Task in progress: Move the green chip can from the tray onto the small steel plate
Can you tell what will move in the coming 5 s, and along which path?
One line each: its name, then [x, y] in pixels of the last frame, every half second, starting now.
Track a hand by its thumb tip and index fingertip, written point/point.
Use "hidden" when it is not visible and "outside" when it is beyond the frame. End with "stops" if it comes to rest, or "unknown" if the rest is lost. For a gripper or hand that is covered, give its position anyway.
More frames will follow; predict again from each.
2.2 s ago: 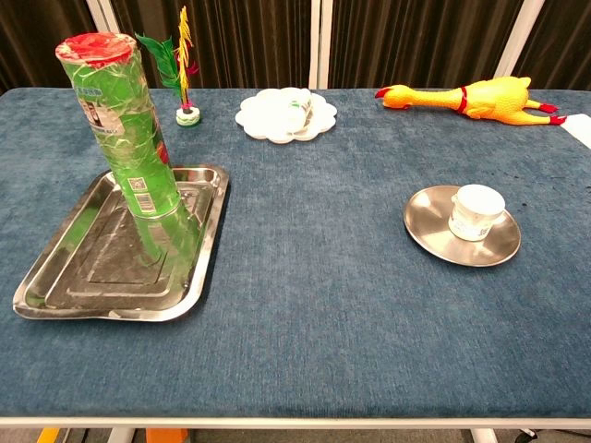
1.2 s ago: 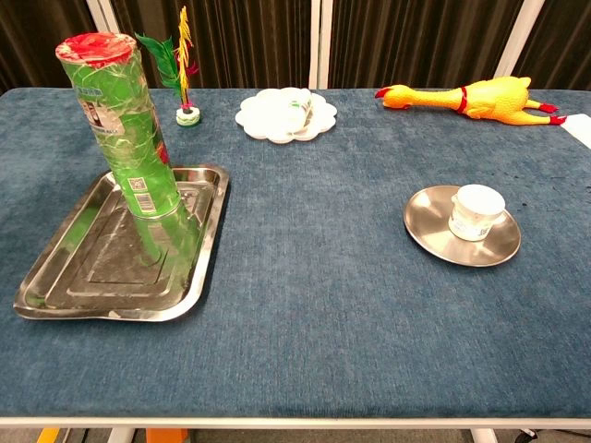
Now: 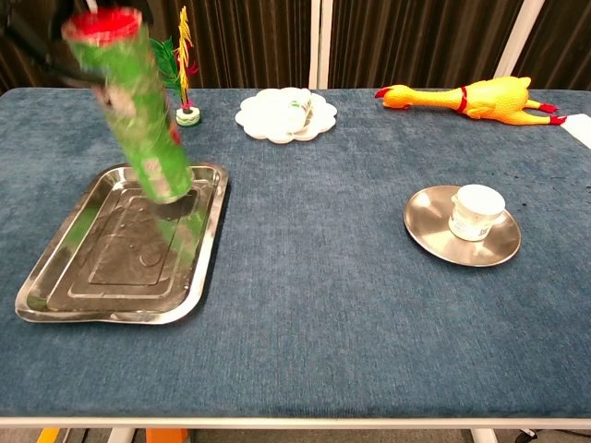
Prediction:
green chip can with red lid: [137, 108] [219, 72] [273, 102] [284, 111] [297, 111] [292, 112] stops
small white jar: [476, 212] [476, 212] [476, 212] [476, 212] [476, 212] [476, 212] [476, 212] [478, 212] [475, 206] [391, 214] [311, 234]
left robot hand: [103, 81]/[148, 18] [189, 32]/[227, 0] [256, 75]/[286, 13] [263, 84]/[312, 18] [195, 70]/[228, 0] [35, 104]/[42, 0] outside outside outside outside outside
right robot hand: outside outside outside outside outside [573, 214]/[536, 135] [507, 231]/[472, 169] [483, 232]/[457, 192] [473, 223]/[451, 191] [393, 234]/[365, 200] [318, 254]/[278, 215]

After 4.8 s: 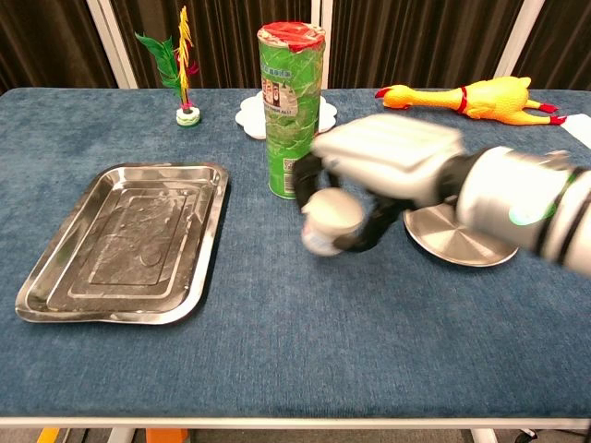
green chip can with red lid: [292, 112] [292, 112] [292, 112] [292, 112] [292, 112] [308, 101] [381, 47] [477, 100] [485, 139] [482, 145] [482, 146]
small white jar: [330, 221] [284, 254] stops
right robot hand: [335, 243]/[302, 208] [293, 270]/[241, 226] [279, 172]/[182, 54] [324, 76]/[272, 0] [303, 94]/[266, 14] [310, 81]/[287, 18] [393, 12]/[371, 0] [490, 80]/[464, 9] [498, 123]/[464, 74] [517, 130]/[460, 17] outside

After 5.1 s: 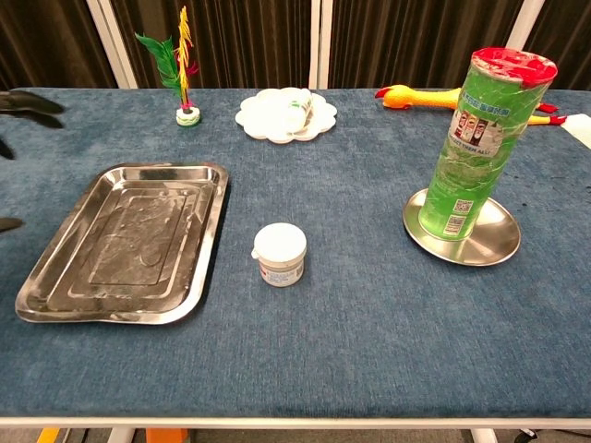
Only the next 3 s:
small white jar: [280, 254] [280, 254] [280, 254] [280, 254] [280, 252] [268, 231] [183, 200]
left robot hand: [21, 222]/[63, 126] [164, 263]/[214, 173] [234, 282]/[287, 200] [260, 285]/[312, 224] [271, 277]/[314, 236] [260, 252]/[296, 216] [177, 220]/[210, 182]

